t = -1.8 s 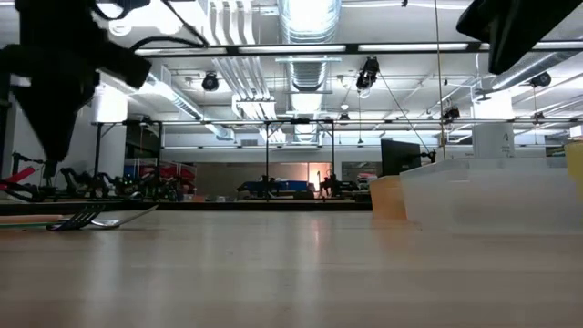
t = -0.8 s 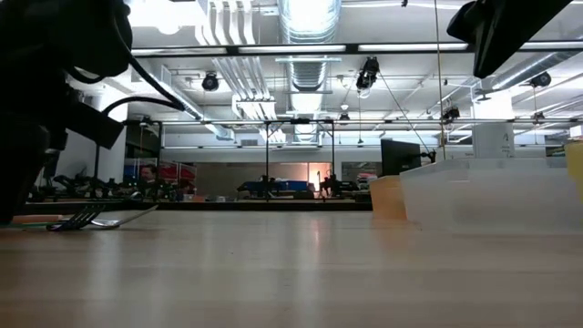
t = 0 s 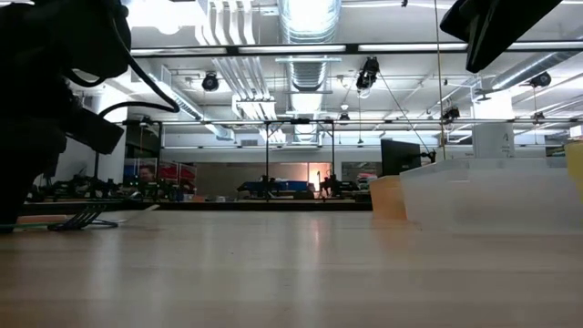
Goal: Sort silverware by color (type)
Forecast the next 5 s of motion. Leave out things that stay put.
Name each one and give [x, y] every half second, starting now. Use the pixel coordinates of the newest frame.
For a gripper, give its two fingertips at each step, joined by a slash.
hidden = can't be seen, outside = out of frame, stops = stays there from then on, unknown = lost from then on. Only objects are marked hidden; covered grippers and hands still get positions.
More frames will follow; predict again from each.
orange-handled fork: [73, 218] [73, 191] [187, 92] [251, 65] [281, 80] [302, 77] [301, 73] [309, 73] hidden hidden hidden
robot's left gripper: [1, 233]/[1, 235] [11, 202]/[12, 202] [205, 94]/[208, 90] [258, 73]/[261, 69] [287, 83]/[290, 79] [301, 78]/[305, 76] [299, 75]/[303, 73] [312, 69]/[323, 63] [269, 87]/[283, 86] [210, 107]/[220, 112] [201, 106]/[209, 112]
robot's right gripper: [478, 53]/[475, 56] [458, 51]/[455, 53] [349, 28]/[350, 30] [314, 11]/[320, 24] [295, 23]/[305, 33] [295, 35]/[303, 43] [299, 34]/[299, 34] [301, 38]/[301, 38] [379, 38]/[379, 38] outside outside

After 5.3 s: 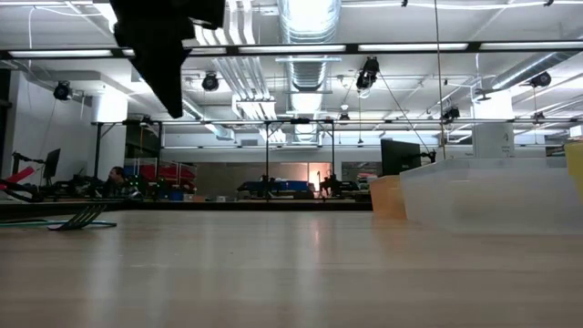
teal metallic fork: [50, 224] [50, 224] [50, 224] [49, 224] [49, 225] [52, 224] [65, 222] [64, 224] [64, 224] [55, 225] [49, 220]
robot's left gripper: [175, 112]/[179, 116] [108, 124]/[105, 126] outside outside outside outside [18, 159]/[18, 159] [30, 154]/[30, 154] outside outside outside
robot's right gripper: outside outside [567, 60]/[551, 72] [535, 70]/[525, 78] [502, 44]/[493, 55] outside outside [384, 2]/[385, 5] [387, 25]/[388, 27] [391, 33]/[391, 35] [388, 32]/[388, 34]

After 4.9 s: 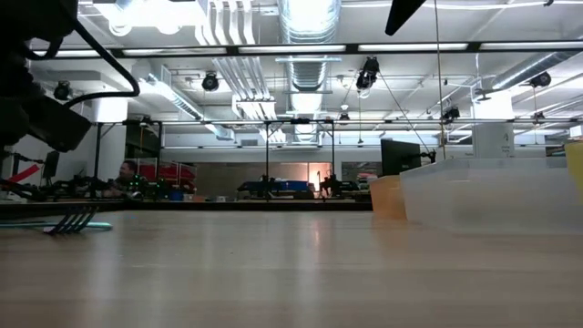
teal metallic fork: [47, 225] [52, 208] [118, 159] [189, 108] [250, 64] [255, 65] [262, 64] [269, 62] [322, 84] [391, 113] [461, 142]
robot's left gripper: outside outside [156, 112]/[156, 112] [223, 43]/[223, 43] [252, 61]/[252, 61] [258, 65]/[258, 65] [272, 58]/[272, 58] [274, 56]/[274, 56] [272, 60]/[277, 58] [262, 69]/[270, 68] [250, 74]/[257, 74]
robot's right gripper: [390, 33]/[390, 35] [387, 32]/[388, 34] [378, 53]/[380, 54] [289, 29]/[295, 40] [279, 4]/[282, 15] outside/[281, 15] [277, 7]/[283, 24] [279, 17]/[280, 19] [283, 27]/[283, 27] [380, 70]/[381, 70] [470, 139]/[470, 139]

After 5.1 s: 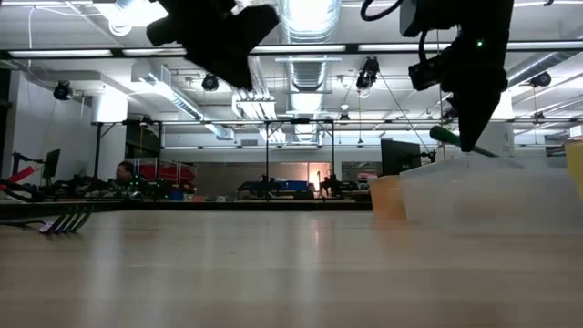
iridescent purple fork: [49, 223] [49, 223] [49, 223] [49, 223] [57, 224] [58, 224] [58, 224] [58, 224] [58, 224] [67, 223] [88, 211]
robot's left gripper: [243, 86]/[250, 87] [123, 135]/[120, 136] [33, 206]/[21, 207] [51, 220]/[44, 222] [66, 209]/[60, 210] [95, 187]/[90, 188] [39, 206]/[32, 206] [63, 214]/[42, 218] [58, 232]/[35, 239] [53, 235]/[44, 236] [64, 229]/[64, 229]
robot's right gripper: [469, 147]/[469, 147] [445, 112]/[444, 114] [421, 79]/[421, 85] [420, 79]/[420, 85] [416, 78]/[417, 84] stops

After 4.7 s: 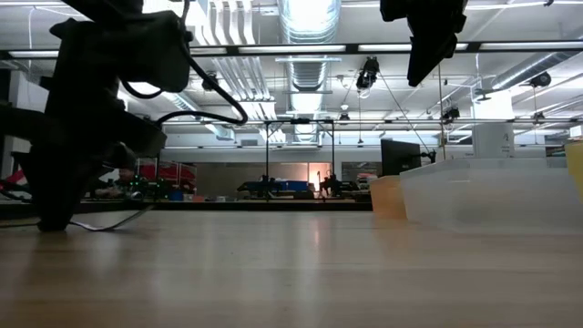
iridescent purple fork: [73, 222] [98, 204] [235, 134] [263, 107] [278, 92] [289, 84] [302, 82] [311, 79] [339, 77] [383, 73] hidden
robot's left gripper: [54, 234]/[53, 234] [104, 206]/[103, 206] [246, 130]/[246, 130] [269, 98]/[269, 98] [285, 84]/[285, 84] [291, 77]/[291, 77] [312, 71]/[312, 71] [315, 68]/[315, 68] [307, 74]/[317, 72] [271, 92]/[282, 93] [199, 120]/[203, 124]
robot's right gripper: [412, 77]/[413, 83] [412, 77]/[413, 83] [386, 85]/[389, 90] [307, 29]/[311, 42] [311, 44]/[316, 55] [307, 44]/[312, 53] [303, 36]/[309, 45] [307, 42]/[307, 42] [309, 55]/[309, 55] [397, 71]/[397, 71] [457, 114]/[457, 114]

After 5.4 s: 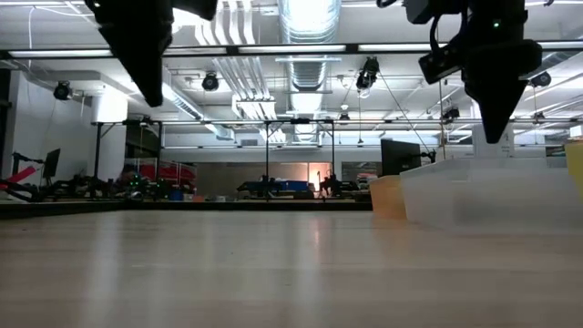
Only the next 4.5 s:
robot's left gripper: [159, 105]/[158, 106] outside outside outside outside outside outside outside outside [44, 142]/[44, 142]
robot's right gripper: [495, 136]/[495, 137] [452, 100]/[452, 103] [422, 87]/[423, 92] [418, 86]/[418, 91] [409, 85]/[410, 90] [407, 85]/[408, 89] [404, 83]/[405, 88] [404, 83]/[404, 88] [403, 83]/[404, 88] [398, 80]/[398, 85]

